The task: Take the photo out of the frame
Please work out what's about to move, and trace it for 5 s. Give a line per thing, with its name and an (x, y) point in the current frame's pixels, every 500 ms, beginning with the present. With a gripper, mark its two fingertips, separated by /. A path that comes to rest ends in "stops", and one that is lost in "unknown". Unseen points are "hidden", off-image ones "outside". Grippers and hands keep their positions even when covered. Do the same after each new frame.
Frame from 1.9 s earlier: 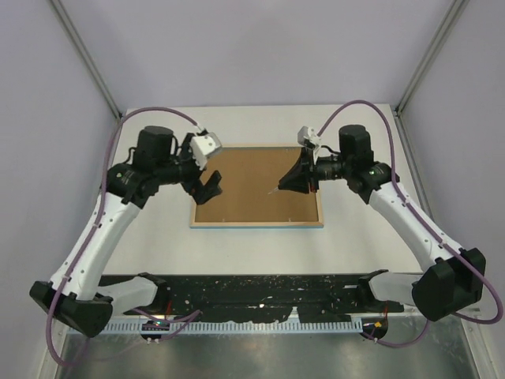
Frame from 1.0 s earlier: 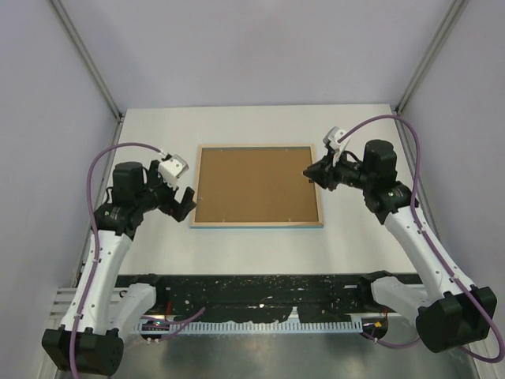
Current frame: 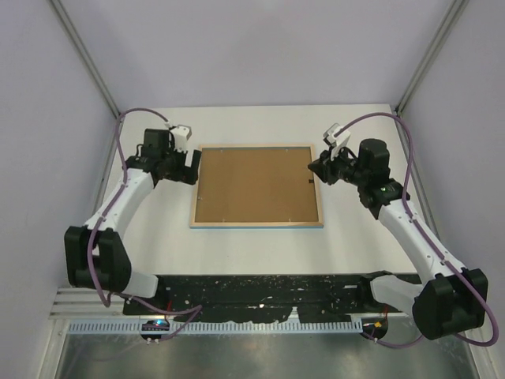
wooden picture frame: (256, 186) (256, 186) (256, 186) (256, 186) (257, 186) (261, 186) (265, 186) stops
robot's left gripper: (172, 170)/(197, 177) (187, 169)/(210, 172) (196, 181)/(215, 181) (192, 186)/(210, 185) (196, 192)/(209, 190) (201, 193)/(210, 192) (203, 193)/(212, 192) (206, 192)/(210, 191) stops
robot's right gripper: (310, 165)/(313, 162) (309, 164)/(312, 161) (308, 165)/(311, 162) (306, 167)/(308, 164) (305, 168)/(308, 164) (302, 158)/(305, 155) (304, 154)/(307, 151) (307, 156)/(310, 154) (317, 162)/(321, 160) (319, 158)/(323, 156) (318, 164)/(321, 162)

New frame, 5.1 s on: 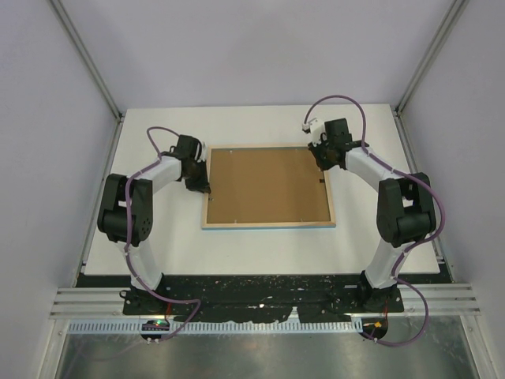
small red-handled screwdriver: (321, 163) (322, 164) (322, 164) (322, 164) (323, 164) (322, 164) (321, 158) (310, 147) (294, 144) stops
robot's right gripper: (318, 165)/(322, 163) (319, 166)/(323, 164) (320, 163)/(323, 161) (320, 163)/(323, 161) (319, 162)/(322, 160) (316, 162)/(319, 160) (320, 161)/(323, 159) (305, 131)/(308, 129) (285, 145)/(288, 143) (286, 145)/(289, 143) (290, 144)/(293, 142)

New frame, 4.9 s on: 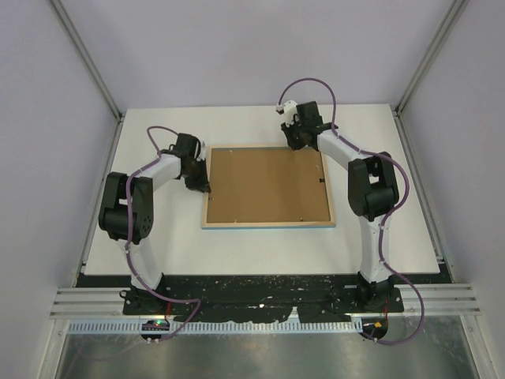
small red-handled screwdriver: (295, 146) (298, 145) (298, 145) (298, 145) (299, 145) (301, 145) (303, 145) (312, 145) (316, 153) (307, 163) (305, 164)
robot's right gripper: (289, 145)/(292, 143) (293, 143)/(296, 141) (294, 143)/(297, 141) (294, 143)/(298, 141) (295, 143)/(298, 141) (298, 143)/(301, 141) (298, 144)/(300, 142) (303, 146)/(306, 143) (309, 150)/(313, 147) (299, 164)/(301, 161) (298, 165)/(300, 162)

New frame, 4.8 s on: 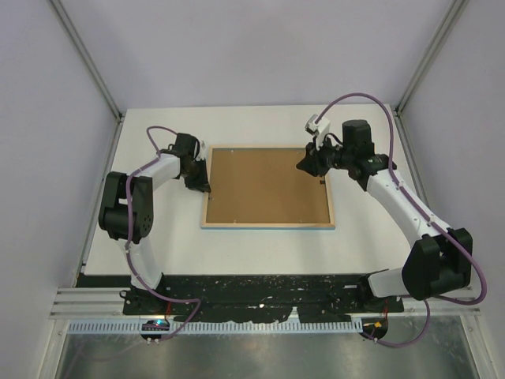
wooden picture frame: (267, 186) (267, 186) (270, 187) (275, 187) (282, 188) (285, 190) stops
small red-handled screwdriver: (305, 164) (305, 164) (304, 165) (304, 165) (302, 163) (289, 149) (277, 137) (264, 141) (258, 142) (253, 144) (253, 149)
robot's left gripper: (207, 191)/(209, 190) (206, 191)/(214, 189) (208, 192)/(216, 190) (213, 193)/(221, 192) (221, 195)/(225, 195) (225, 199)/(232, 198) (218, 184)/(229, 184) (219, 184)/(230, 183) (226, 187)/(229, 186) stops
robot's right gripper: (298, 166)/(301, 163) (297, 165)/(300, 162) (297, 166)/(299, 163) (297, 167)/(299, 164) (297, 168)/(299, 165) (285, 165)/(288, 163) (267, 138)/(270, 135) (256, 145)/(258, 142) (253, 142)/(256, 139) (249, 146)/(251, 144) (248, 150)/(250, 147)

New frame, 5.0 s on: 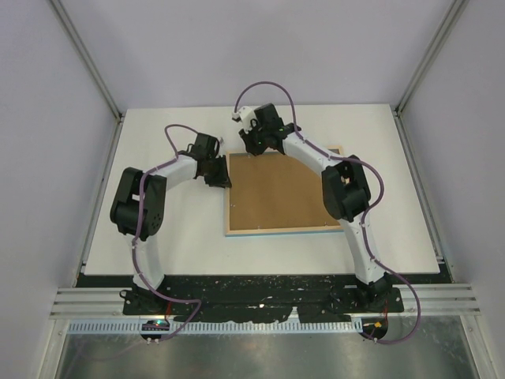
small red-handled screwdriver: (253, 149) (254, 149) (254, 149) (253, 149) (252, 149) (252, 149) (251, 150) (248, 152) (259, 155) (265, 170) (270, 186)
robot's right gripper: (248, 150)/(250, 148) (251, 149)/(253, 147) (249, 150)/(252, 147) (248, 150)/(250, 147) (247, 150)/(249, 147) (246, 150)/(249, 148) (245, 151)/(247, 148) (239, 156)/(241, 153) (253, 157)/(256, 153) (274, 193)/(275, 189) (266, 192)/(268, 188)

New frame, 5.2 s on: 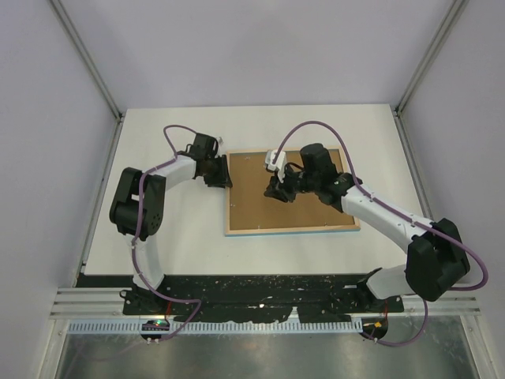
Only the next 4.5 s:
small red-handled screwdriver: (272, 193) (272, 198) (271, 199) (271, 200) (270, 201) (269, 202) (258, 198) (237, 193) (233, 203) (236, 202)
robot's left gripper: (224, 186)/(231, 185) (224, 186)/(231, 184) (224, 186)/(233, 184) (223, 185)/(236, 183) (220, 184)/(237, 181) (211, 192)/(233, 191) (217, 193)/(236, 193) stops
robot's right gripper: (265, 194)/(266, 190) (264, 199)/(265, 195) (263, 200)/(264, 196) (263, 201)/(264, 197) (263, 202)/(264, 198) (262, 203)/(263, 199) (253, 201)/(254, 197) (229, 195)/(230, 191) (228, 202)/(229, 198) (230, 205)/(231, 201)

